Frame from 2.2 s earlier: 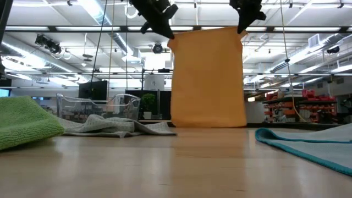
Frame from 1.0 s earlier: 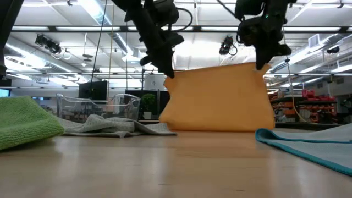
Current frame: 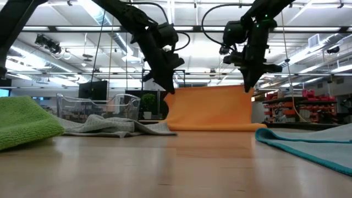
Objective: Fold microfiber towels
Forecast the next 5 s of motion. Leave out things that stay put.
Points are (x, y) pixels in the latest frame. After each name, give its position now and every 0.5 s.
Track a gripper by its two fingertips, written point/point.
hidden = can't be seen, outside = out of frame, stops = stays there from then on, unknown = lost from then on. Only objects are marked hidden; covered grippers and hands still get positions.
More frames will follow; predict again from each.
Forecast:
orange microfiber towel: (211, 109) (212, 101) (217, 94) (213, 109) (211, 112) (216, 118) (221, 123) stops
robot's left gripper: (172, 93)/(172, 93) (174, 76)/(174, 76) (171, 68)/(171, 68) (170, 93)/(170, 93) (170, 96)/(170, 96) (170, 101)/(172, 101) (168, 100)/(172, 100) (179, 97)/(183, 96) (174, 99)/(176, 99) (177, 98)/(178, 97) (180, 96)/(181, 96)
robot's right gripper: (249, 91)/(249, 91) (251, 76)/(251, 76) (264, 65)/(264, 65) (256, 93)/(256, 93) (250, 99)/(250, 99) (254, 99)/(256, 99) (248, 99)/(255, 99) (238, 90)/(246, 90) (238, 94)/(241, 95) (248, 119)/(249, 119) (251, 125)/(251, 125)

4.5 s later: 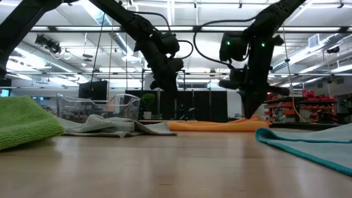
robot's left gripper: (177, 98)/(178, 97) (180, 96)/(181, 96) (181, 96)/(182, 96) (181, 96)/(182, 96) (189, 90)/(189, 89) (189, 96)/(189, 95) (180, 115)/(181, 115) (183, 116)/(185, 116) stops
robot's right gripper: (248, 119)/(249, 119) (251, 125)/(251, 125) (261, 130)/(261, 130) (262, 119)/(262, 119) (254, 95)/(254, 95) (250, 114)/(250, 114) (247, 125)/(247, 125) (245, 125)/(246, 125) stops

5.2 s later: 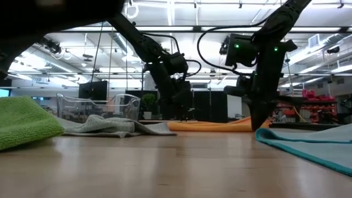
orange microfiber towel: (220, 125) (220, 125) (220, 125) (220, 125) (220, 125) (220, 125) (220, 125) (220, 125) (220, 125) (220, 125) (228, 126)
robot's left gripper: (182, 120)/(182, 120) (179, 118)/(180, 117) (189, 98)/(190, 98) (184, 100)/(184, 100) (183, 90)/(183, 89) (181, 87)/(181, 86) (182, 86)/(182, 86) (182, 86)/(183, 86) (182, 87)/(183, 87) (176, 90)/(176, 89) (176, 89)/(176, 89)
robot's right gripper: (255, 130)/(256, 130) (248, 123)/(248, 123) (254, 126)/(254, 126) (264, 128)/(264, 128) (232, 120)/(233, 120) (229, 118)/(229, 118) (244, 124)/(244, 124) (272, 130)/(272, 130) (255, 126)/(255, 126) (244, 119)/(244, 119) (261, 130)/(262, 130)

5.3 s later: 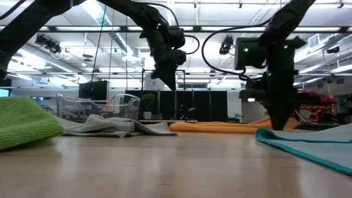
robot's left gripper: (173, 90)/(174, 90) (192, 86)/(193, 84) (200, 114)/(203, 113) (204, 113)/(206, 113) (202, 114)/(204, 114) (197, 116)/(198, 116) (183, 72)/(183, 72) (172, 63)/(173, 62) (188, 52)/(188, 51) (188, 51)/(189, 49) (190, 50)/(191, 48)
robot's right gripper: (284, 136)/(284, 136) (287, 135)/(287, 135) (283, 134)/(284, 134) (272, 129)/(273, 129) (266, 122)/(266, 122) (260, 121)/(260, 121) (220, 101)/(220, 101) (217, 101)/(218, 101) (216, 101)/(218, 102) (215, 119)/(218, 120) (203, 118)/(207, 118)

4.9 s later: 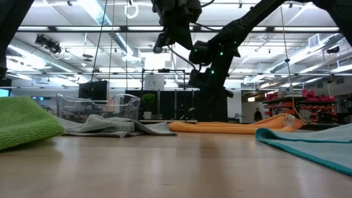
orange microfiber towel: (237, 127) (237, 127) (237, 127) (232, 126) (227, 124) (227, 125) (230, 127) stops
robot's left gripper: (190, 50)/(191, 49) (191, 50)/(191, 49) (191, 50)/(192, 48) (191, 49)/(192, 49) (192, 50)/(193, 49) (192, 51)/(193, 49) (190, 54)/(191, 54) (191, 54)/(191, 53) (195, 50)/(196, 49) (214, 65)/(214, 65) (233, 89)/(234, 88)
robot's right gripper: (202, 114)/(206, 115) (205, 121)/(208, 121) (206, 123)/(209, 123) (206, 122)/(206, 122) (197, 110)/(197, 110) (200, 112)/(201, 112) (200, 112)/(204, 112) (216, 105)/(220, 105) (257, 93)/(263, 94) (277, 66)/(283, 69) (282, 60)/(287, 65)

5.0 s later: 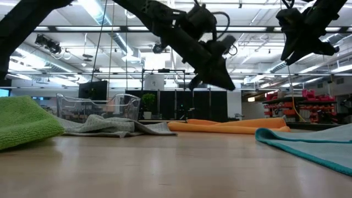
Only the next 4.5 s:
robot's left gripper: (233, 91)/(234, 90) (198, 124)/(198, 124) (182, 129)/(182, 129) (176, 127)/(177, 127) (187, 121)/(188, 120) (217, 106)/(217, 106) (221, 120)/(222, 120) (196, 134)/(197, 134) (192, 133)/(193, 133) (198, 124)/(198, 124)
robot's right gripper: (282, 60)/(288, 65) (285, 61)/(291, 65) (285, 61)/(290, 65) (283, 62)/(288, 66) (273, 66)/(278, 70) (275, 68)/(280, 71) (275, 74)/(280, 77) stops

